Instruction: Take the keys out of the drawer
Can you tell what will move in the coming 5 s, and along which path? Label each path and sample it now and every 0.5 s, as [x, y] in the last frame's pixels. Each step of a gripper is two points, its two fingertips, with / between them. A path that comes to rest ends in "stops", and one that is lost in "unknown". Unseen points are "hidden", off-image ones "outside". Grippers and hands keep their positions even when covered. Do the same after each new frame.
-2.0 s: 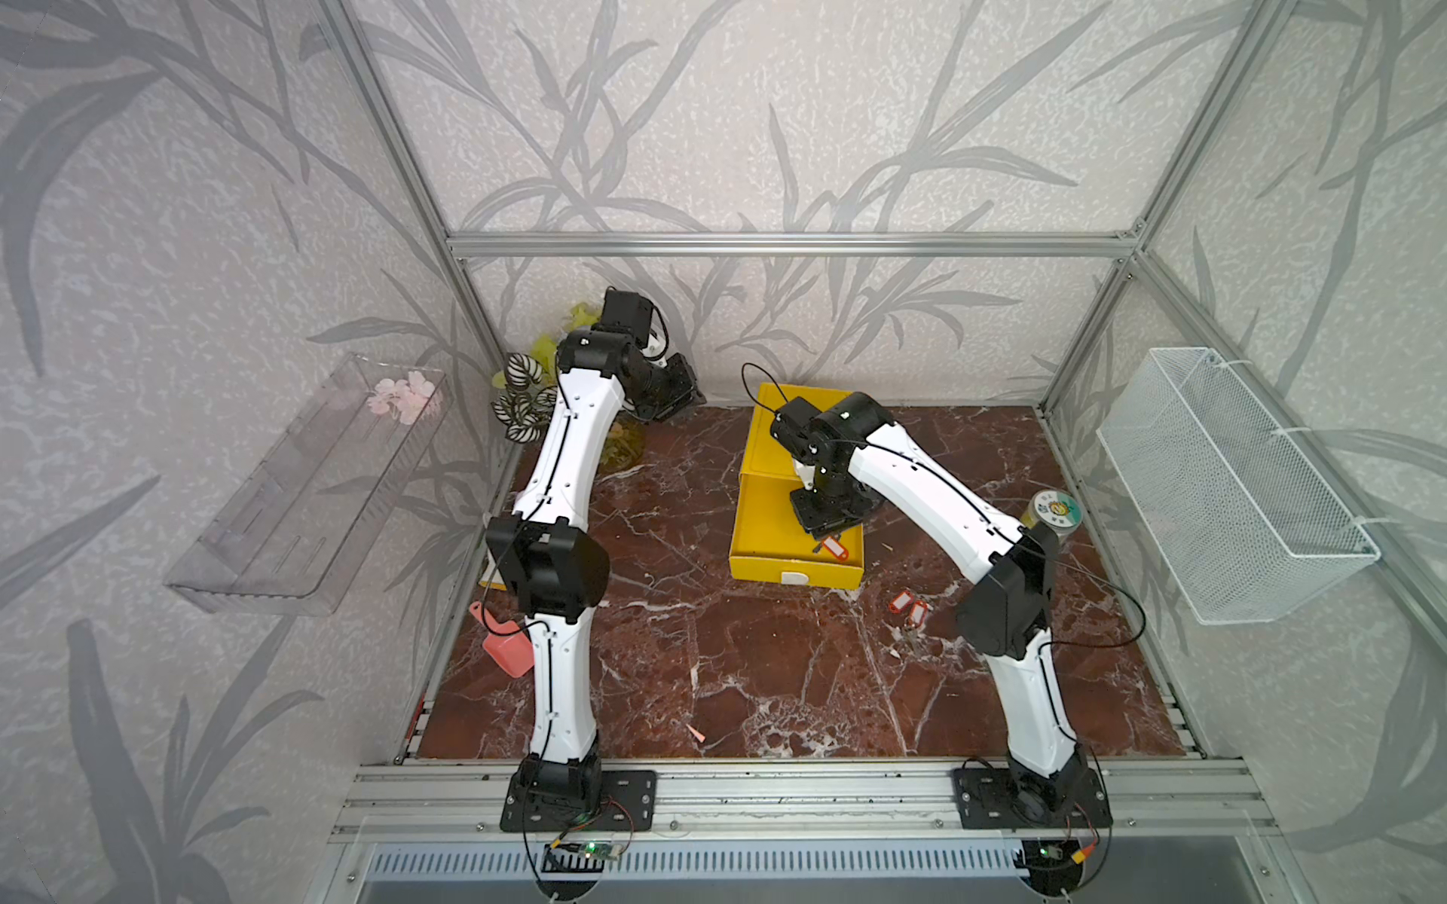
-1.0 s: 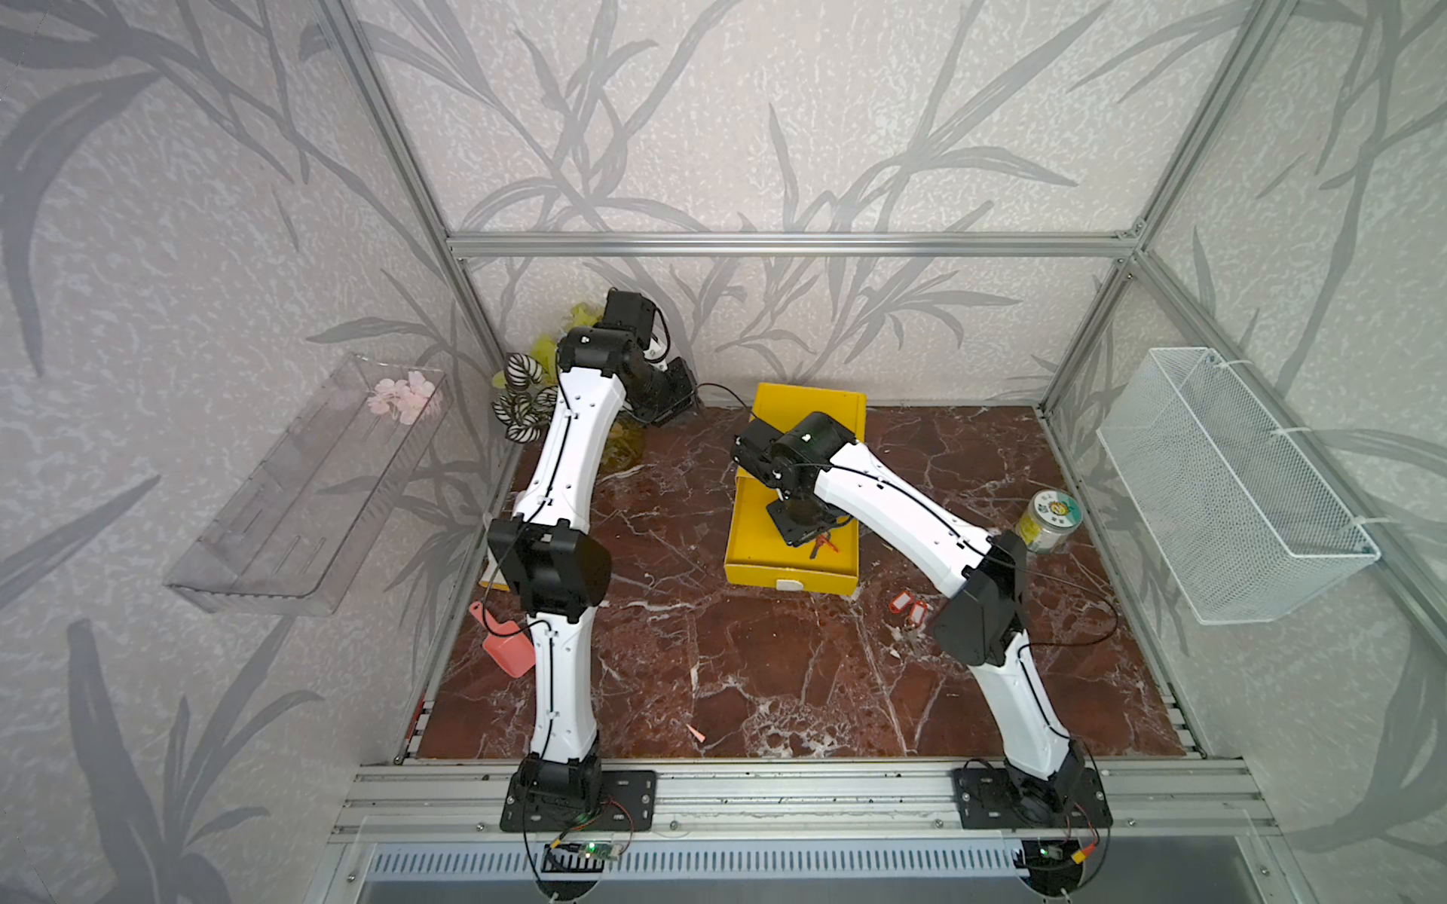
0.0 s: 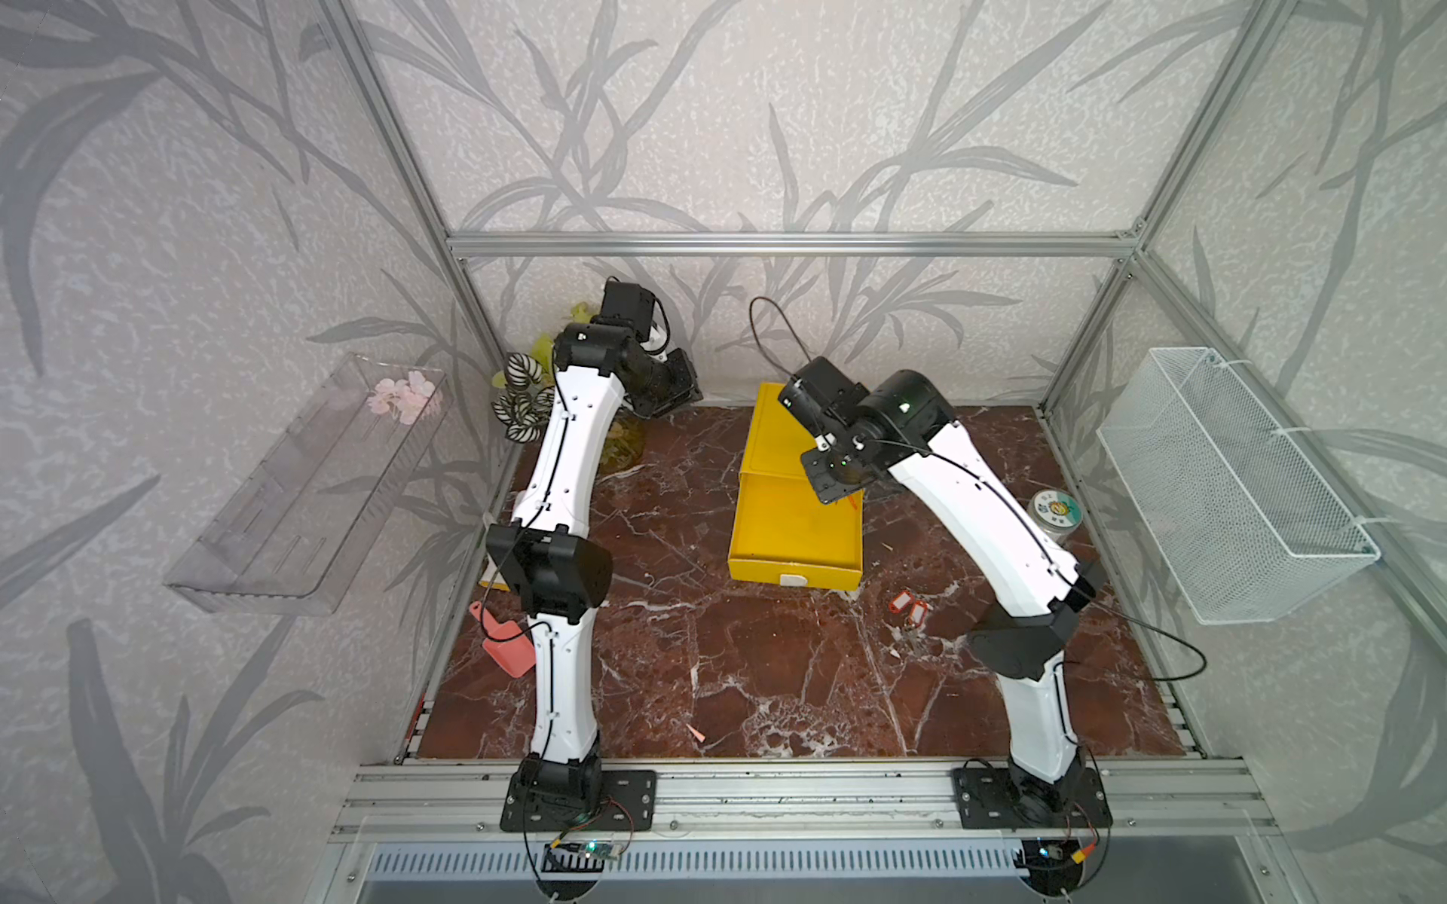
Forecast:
yellow drawer: [798, 531] [798, 531] [798, 531] [798, 531] [798, 531] [798, 531] [802, 499] [805, 461] stops
robot's left gripper: [693, 402]/[703, 396] [712, 405]/[723, 403] [703, 444]/[714, 442] [735, 520]/[737, 520] [752, 590]/[752, 590] [760, 595]/[760, 595] [777, 533]/[777, 533] [801, 489]/[801, 489] [796, 484]/[806, 488] [777, 515]/[795, 521] [779, 527]/[795, 527]
robot's right gripper: [838, 475]/[840, 474] [955, 530]/[958, 530] [925, 582]/[951, 584] [882, 442]/[903, 443] [841, 390]/[850, 392] [830, 372]/[844, 376] [821, 375]/[833, 379] [825, 377]/[836, 382] [826, 378]/[837, 383] [832, 377]/[846, 382] [810, 382]/[827, 381]

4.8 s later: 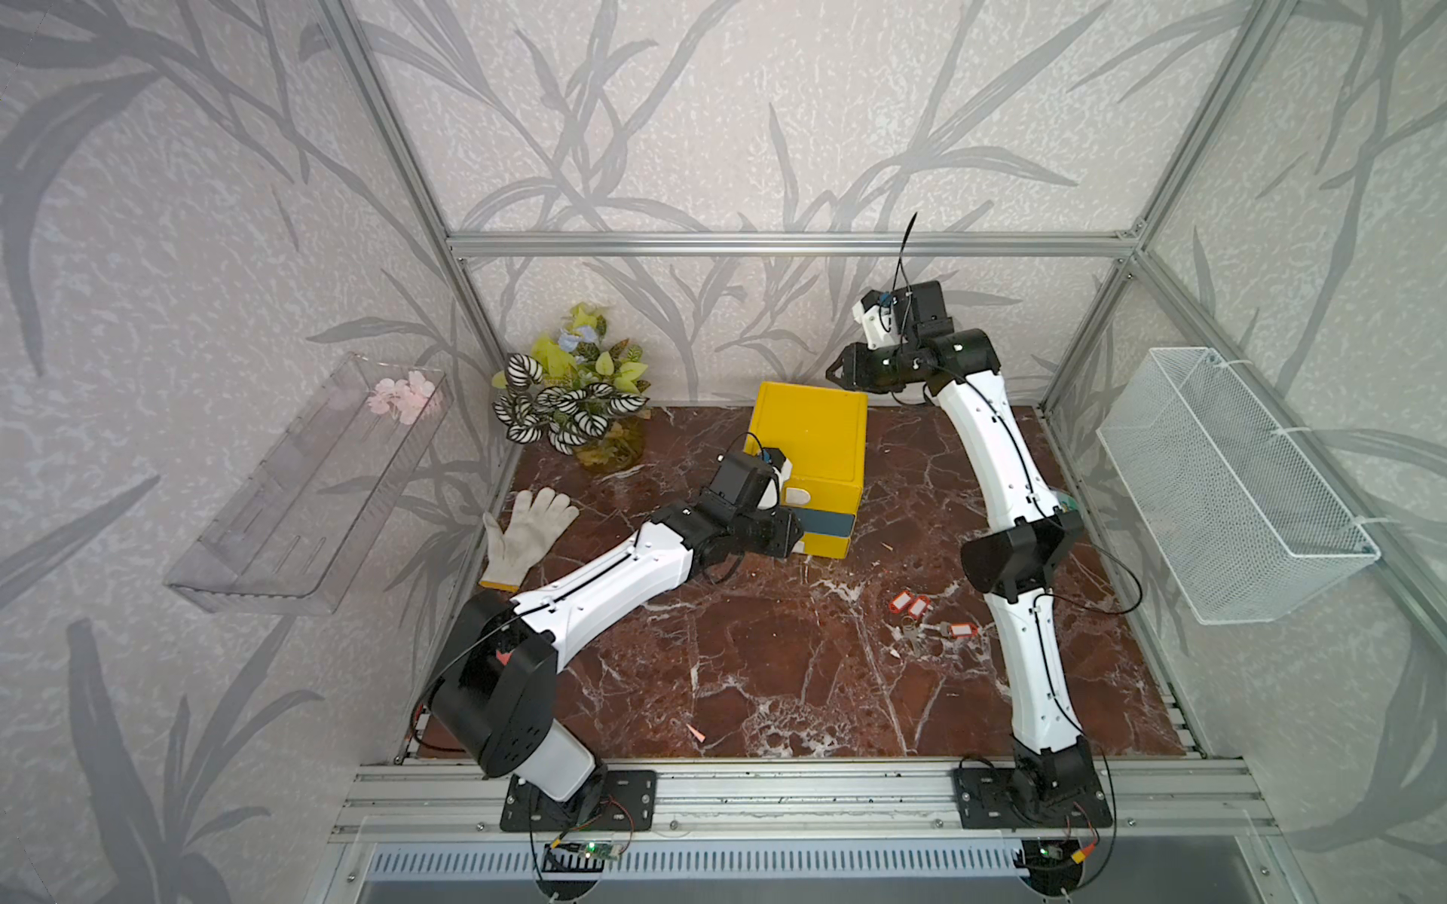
teal drawer: [800, 484] [800, 484] [800, 484] [800, 484] [800, 484] [800, 484] [799, 501] [802, 535] [803, 559] stops
robot's left gripper: [785, 528]/[801, 531] [780, 524]/[795, 522] [747, 577]/[761, 568] [773, 561]/[781, 550] [784, 539]/[790, 529] [797, 529]/[799, 526] [795, 537]/[796, 537] [807, 589]/[808, 589] [793, 614]/[802, 607] [766, 605]/[781, 596] [674, 492]/[692, 483]
robot's right gripper: [826, 375]/[841, 377] [807, 415]/[823, 412] [821, 447]/[833, 443] [824, 450]/[837, 447] [825, 450]/[837, 447] [823, 451]/[836, 448] [823, 452]/[836, 448] [823, 453]/[836, 449] [821, 457]/[834, 453] [819, 467]/[835, 461] [814, 526]/[832, 516]

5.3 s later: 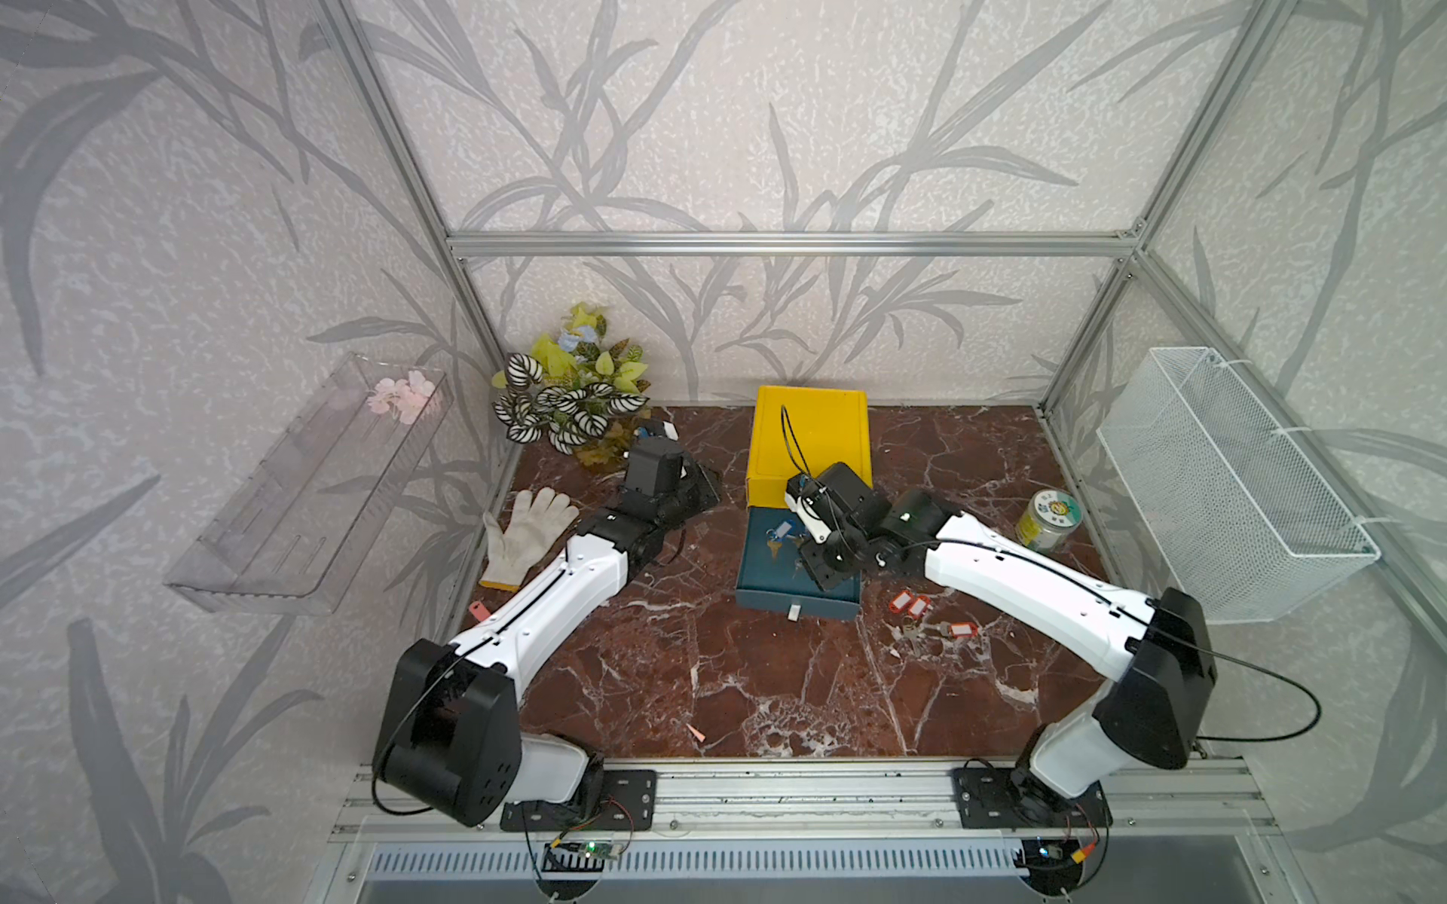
teal drawer: [800, 563] [800, 563] [813, 559] [832, 558] stops
robot's right gripper: [806, 565]/[822, 554] [798, 572]/[814, 563] [798, 564]/[815, 559] [818, 545]/[835, 543] [831, 549]/[848, 549] [828, 545]/[843, 545] [836, 557]/[853, 558] [827, 554]/[843, 554] [825, 550]/[842, 551] [831, 548]/[833, 548] [838, 528]/[840, 528]

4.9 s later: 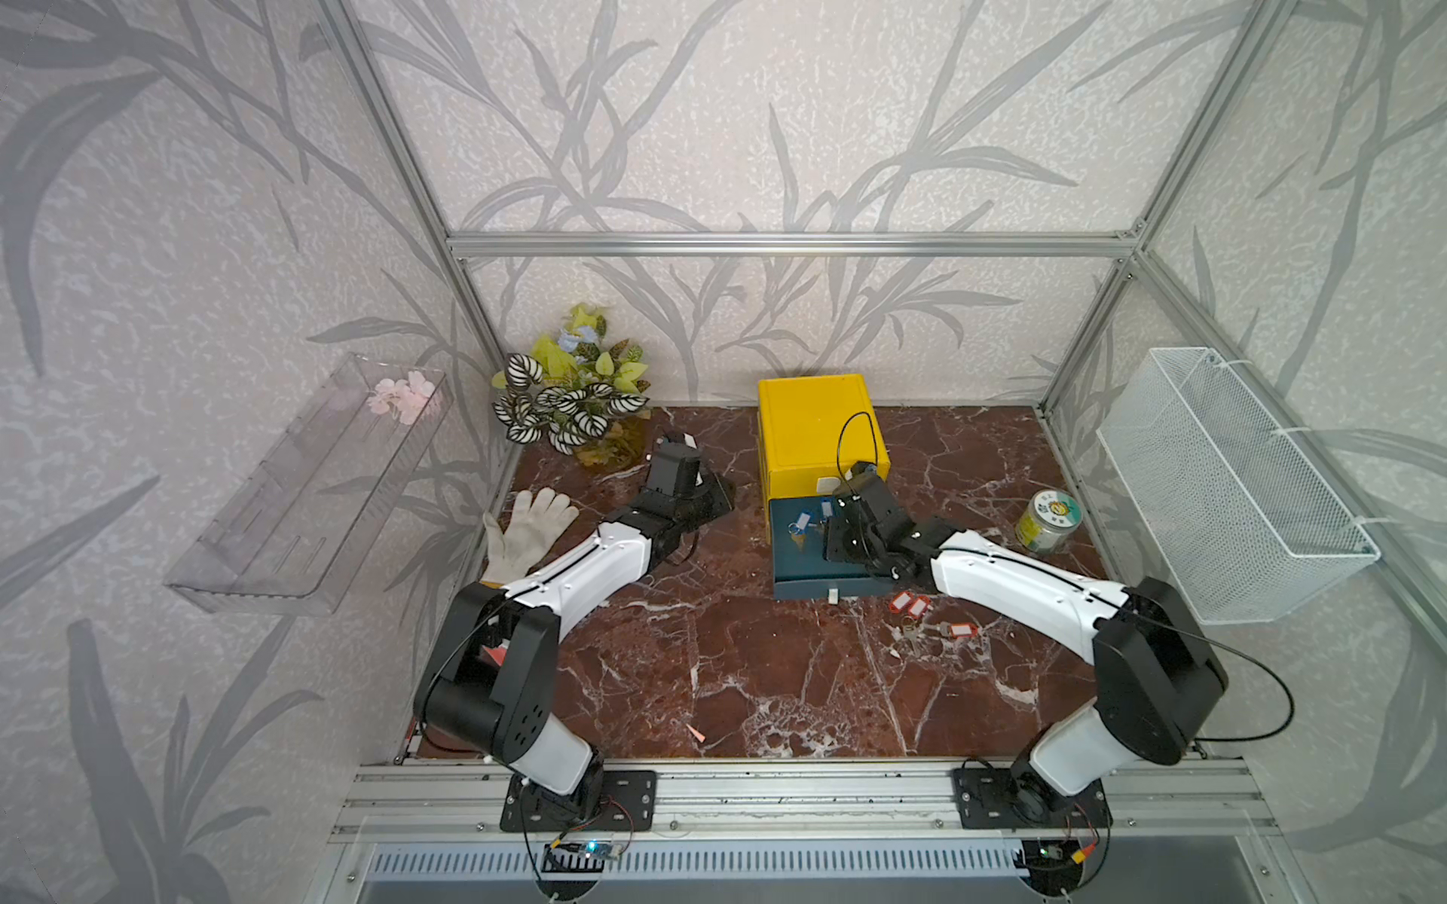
key with blue tag: hidden hidden [916, 558] hidden hidden [889, 669] stops
robot's left gripper: [717, 493]/[732, 486] [719, 491]/[733, 486] [720, 478]/[733, 474] [716, 480]/[730, 478] [714, 484]/[728, 483] [717, 452]/[729, 449] [734, 454]/[743, 451] [736, 456]/[744, 451] stops
robot's right gripper: [835, 535]/[837, 535] [860, 518]/[862, 518] [922, 589]/[924, 589] [904, 649]/[906, 649] [893, 657]/[908, 656] [849, 551]/[864, 549] [831, 534]/[845, 532] [817, 527]/[833, 525] [810, 517]/[826, 516] [812, 542]/[827, 540] [817, 542]/[832, 540]

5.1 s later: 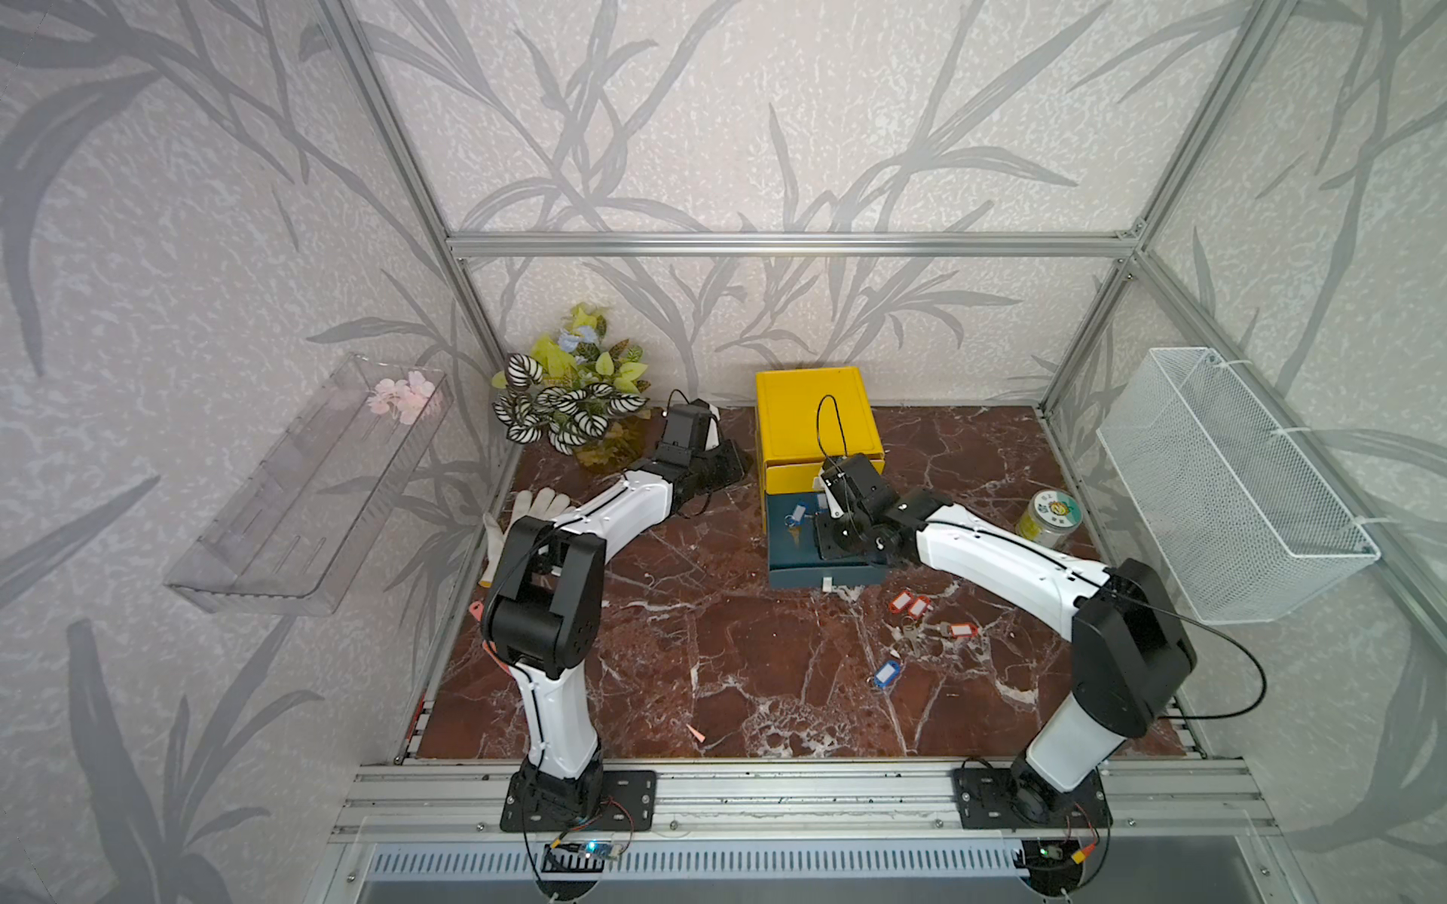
robot's right gripper: [816, 539]/[832, 537] [810, 527]/[828, 524] [819, 516]/[837, 512] [819, 563]/[835, 558] [815, 580]/[827, 575] [818, 559]/[833, 554] [813, 520]/[829, 517] stops

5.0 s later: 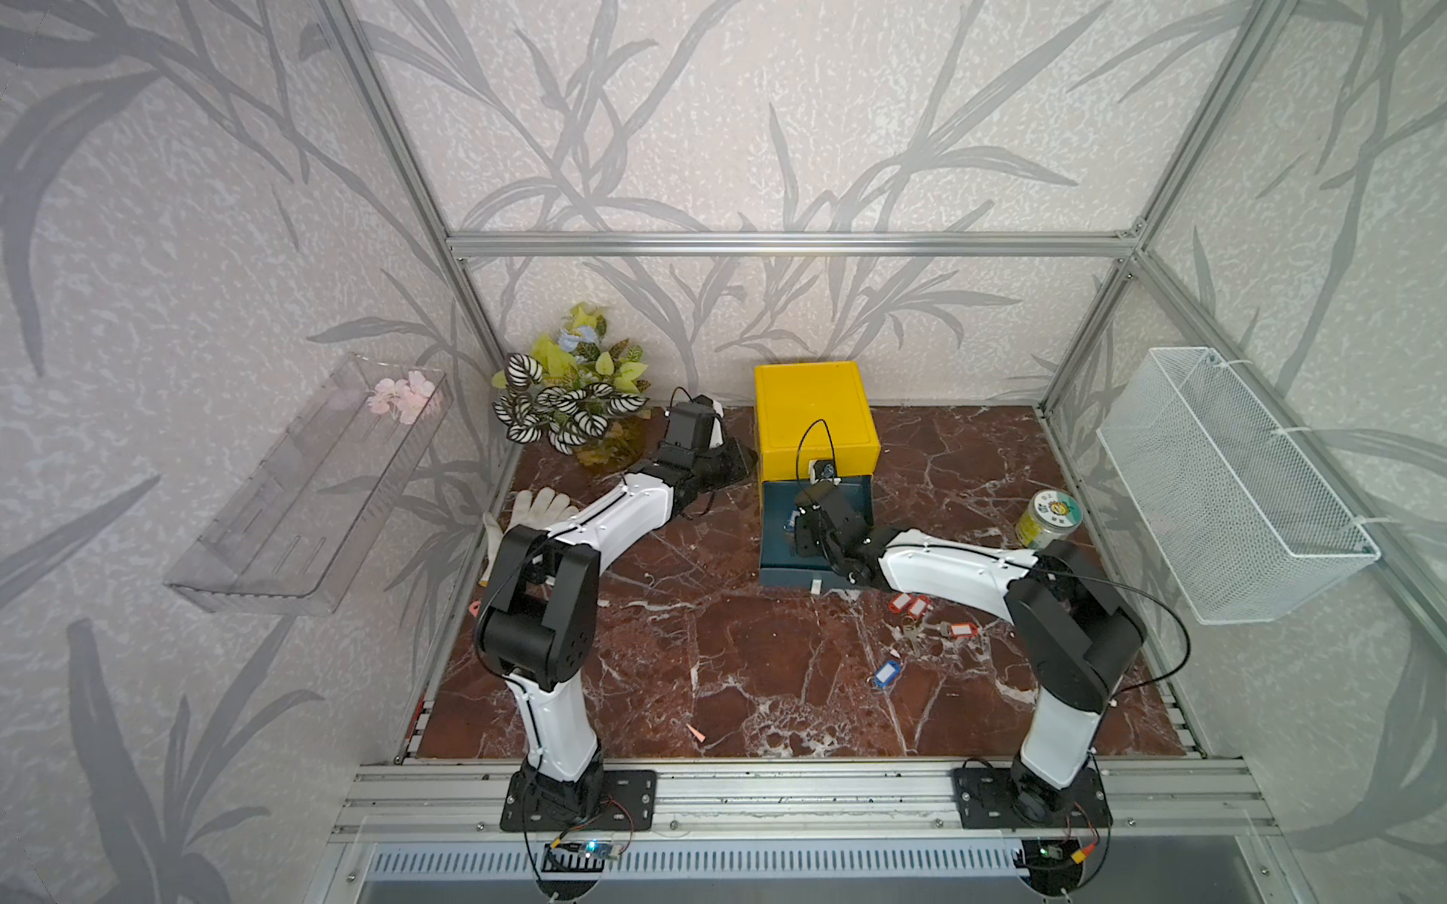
key with blue tag: hidden hidden hidden hidden hidden hidden hidden hidden [866, 524] [893, 624] [907, 676]
key with blue tag: [794, 522] [791, 524] [793, 542] [794, 547] stops
robot's right gripper: [806, 520]/[824, 518] [817, 515]/[820, 515] [832, 500]/[834, 500] [817, 514]/[833, 514] [816, 519]/[833, 519] [822, 525]/[830, 525] [828, 525]/[830, 525] [830, 513]/[832, 513] [868, 503]/[870, 503] [908, 600]/[910, 600] [888, 638]/[905, 638]

